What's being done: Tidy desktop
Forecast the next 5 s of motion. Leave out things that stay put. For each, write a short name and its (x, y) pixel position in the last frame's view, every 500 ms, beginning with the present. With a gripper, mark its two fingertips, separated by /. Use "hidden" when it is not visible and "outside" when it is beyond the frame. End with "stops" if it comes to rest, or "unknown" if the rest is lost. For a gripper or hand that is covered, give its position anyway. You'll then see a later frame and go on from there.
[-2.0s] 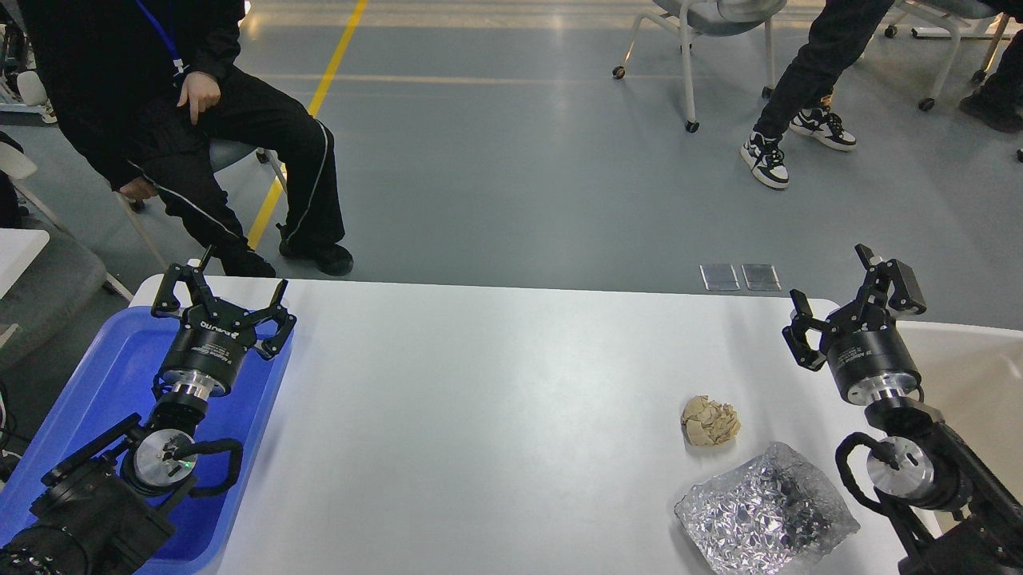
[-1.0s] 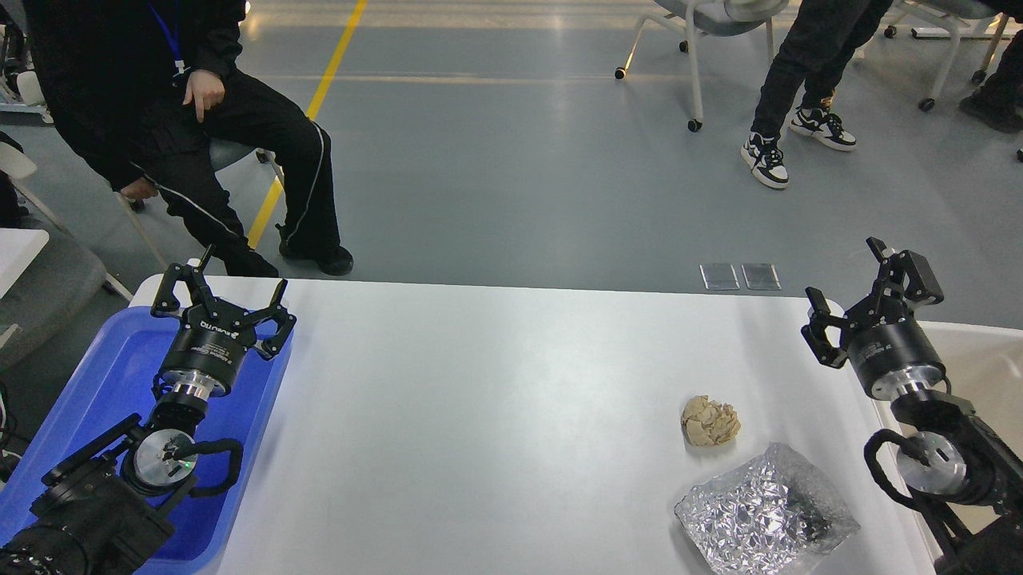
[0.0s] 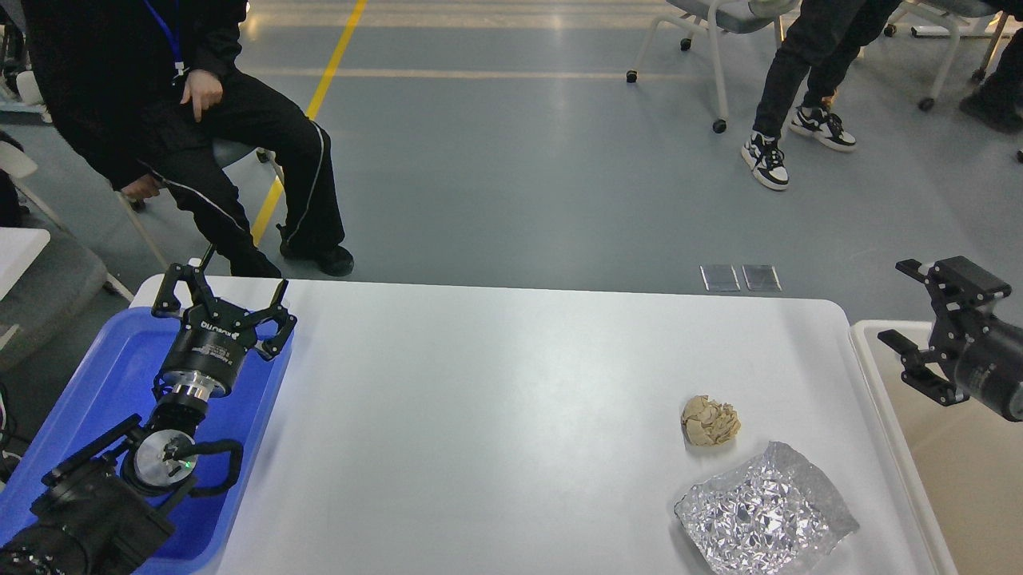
crumpled silver foil: (764, 511) (764, 511) (764, 511) (764, 511) (764, 511) (764, 511) (764, 511) (764, 511) (770, 506) (793, 491) (835, 433)
robot's right gripper: (913, 258)/(894, 323) (870, 333)/(904, 373) (856, 439)/(911, 445) (839, 452)/(895, 443) (793, 465)/(845, 452) (782, 469)/(832, 455) (781, 478)/(830, 460) (796, 467)/(796, 467) (795, 467)/(795, 467) (822, 444)/(822, 444) (877, 381)/(877, 381)

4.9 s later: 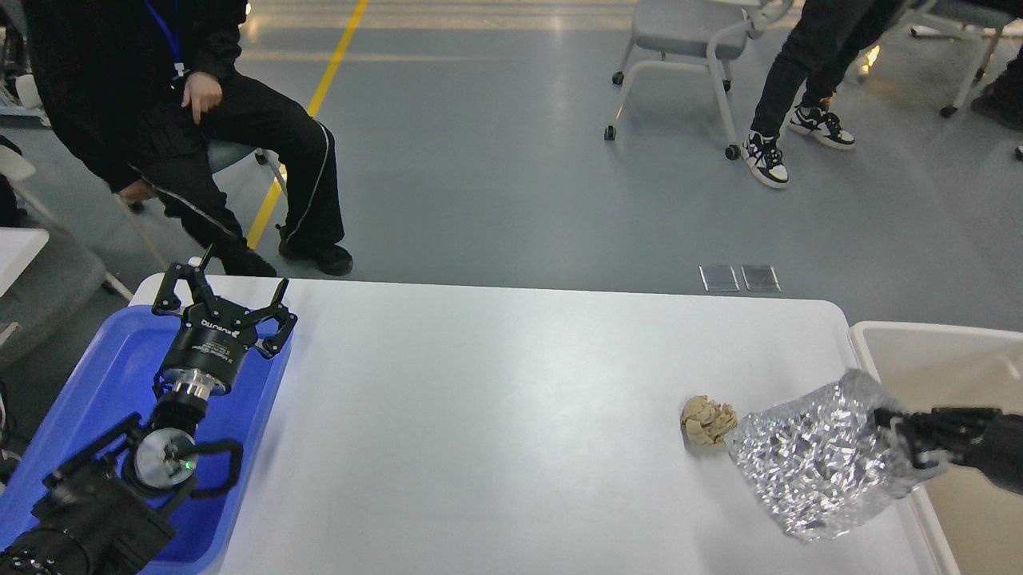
crumpled silver foil: (830, 455) (856, 345) (880, 320) (951, 303) (1005, 303) (1021, 345) (1020, 381) (1014, 433) (1011, 448) hidden hidden
robot's right gripper: (864, 403)/(864, 403) (899, 293)/(899, 293) (919, 268)/(919, 268) (1021, 273)/(1021, 273) outside outside outside outside outside outside outside

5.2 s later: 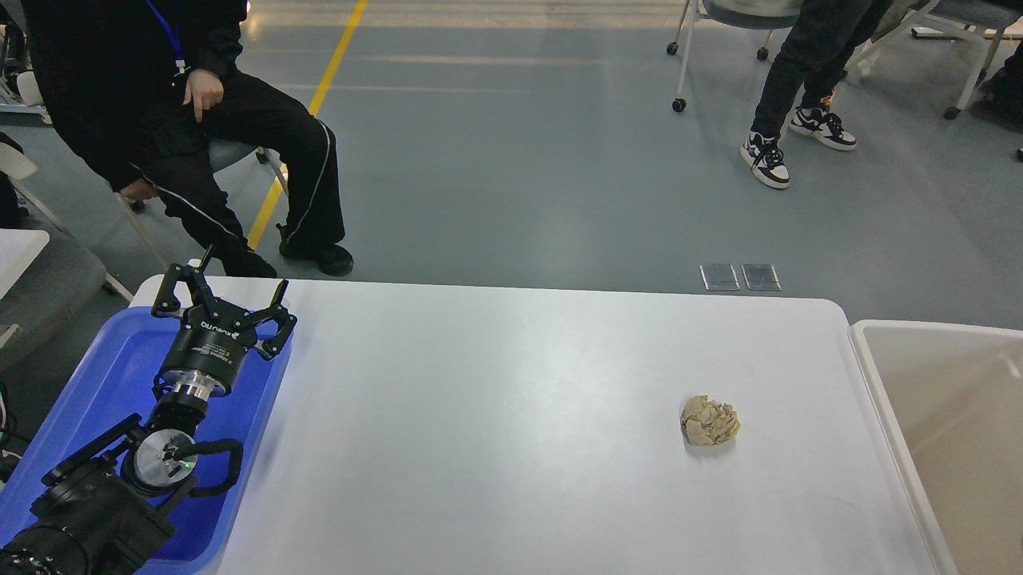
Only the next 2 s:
robot's right gripper: outside outside outside/(971, 308) (946, 246)/(881, 291) (878, 253)/(819, 294)

